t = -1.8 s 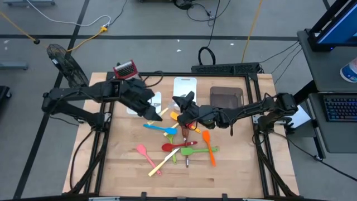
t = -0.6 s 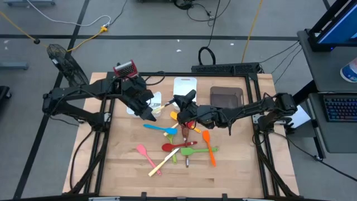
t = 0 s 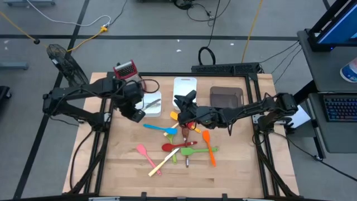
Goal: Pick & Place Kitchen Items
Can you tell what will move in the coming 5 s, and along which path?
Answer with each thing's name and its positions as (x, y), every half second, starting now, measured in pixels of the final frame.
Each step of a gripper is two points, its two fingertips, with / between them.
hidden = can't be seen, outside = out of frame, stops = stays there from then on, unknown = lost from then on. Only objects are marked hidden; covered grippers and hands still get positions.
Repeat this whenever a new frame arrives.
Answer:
cream-handled knife: (146, 107) (143, 104) (140, 100) (140, 98) (138, 100) (139, 101) (139, 103) (138, 104) (141, 105) (144, 106) (144, 106)
robot's left gripper: (135, 120)/(136, 121) (128, 114)/(129, 115) (128, 108)/(129, 108) (127, 105)/(127, 106) (126, 107)/(127, 108) (128, 108)/(129, 109) (127, 108)/(128, 110) (125, 106)/(127, 108) (128, 103)/(130, 105) (128, 104)/(130, 106) (133, 110)/(135, 111)

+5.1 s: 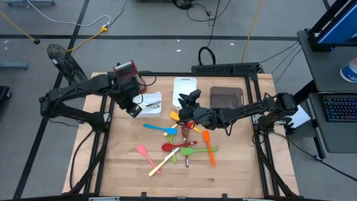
robot's left gripper: (135, 111)/(136, 113) (151, 131)/(152, 132) (160, 156)/(162, 158) (163, 167)/(165, 168) (162, 168)/(165, 170) (162, 167)/(164, 169) (158, 169)/(164, 174) (153, 171)/(160, 176) (150, 171)/(158, 176) stops
robot's right gripper: (179, 98)/(180, 94) (189, 102)/(190, 97) (203, 111)/(203, 106) (208, 111)/(208, 106) stops

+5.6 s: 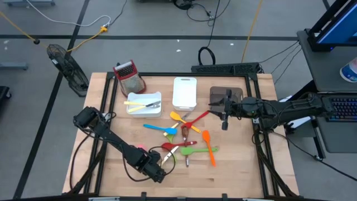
cream-handled knife: (164, 161) (163, 160) (163, 160) (163, 160) (166, 158) (167, 146) (153, 128) (142, 109) (142, 102) stops
robot's left gripper: (153, 173)/(155, 174) (153, 173)/(155, 174) (153, 173)/(155, 174) (153, 173)/(155, 174) (157, 174)/(159, 175) (148, 153)/(150, 155) (139, 129)/(140, 132) (125, 116)/(126, 118) (121, 106)/(122, 108) stops

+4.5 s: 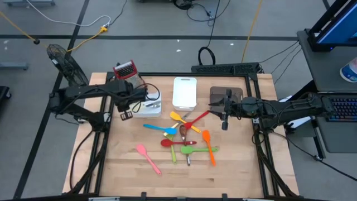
robot's left gripper: (120, 106)/(121, 108) (121, 107)/(121, 109) (122, 106)/(122, 109) (123, 107)/(123, 109) (123, 106)/(124, 110) (121, 104)/(124, 111) (132, 111)/(138, 116) (132, 125)/(140, 128) (139, 137)/(147, 138) (142, 154)/(150, 152) (146, 166)/(155, 165)

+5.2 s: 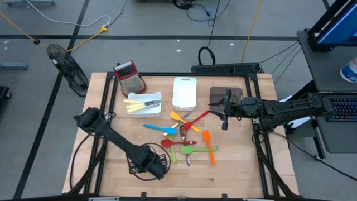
robot's left gripper: (146, 167)/(154, 165) (147, 168)/(155, 165) (148, 166)/(155, 164) (152, 163)/(153, 163) (150, 165)/(151, 165) (149, 163)/(149, 163) (148, 163)/(148, 163) (147, 162)/(148, 162) (146, 163)/(149, 162) (148, 161)/(152, 161) (151, 158)/(152, 158)

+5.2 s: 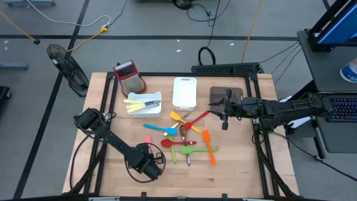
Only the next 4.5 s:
pink silicone spatula: (150, 154) (150, 154) (150, 153) (150, 154) (150, 154) (149, 153) (148, 152) (149, 148) (163, 134) (173, 124)
robot's left gripper: (151, 158)/(152, 158) (147, 159)/(152, 159) (140, 147)/(149, 146) (139, 139)/(151, 138) (141, 144)/(153, 143) (143, 143)/(150, 142) (145, 143)/(147, 143) (149, 135)/(151, 135) (169, 119)/(170, 119) (177, 94)/(177, 94)

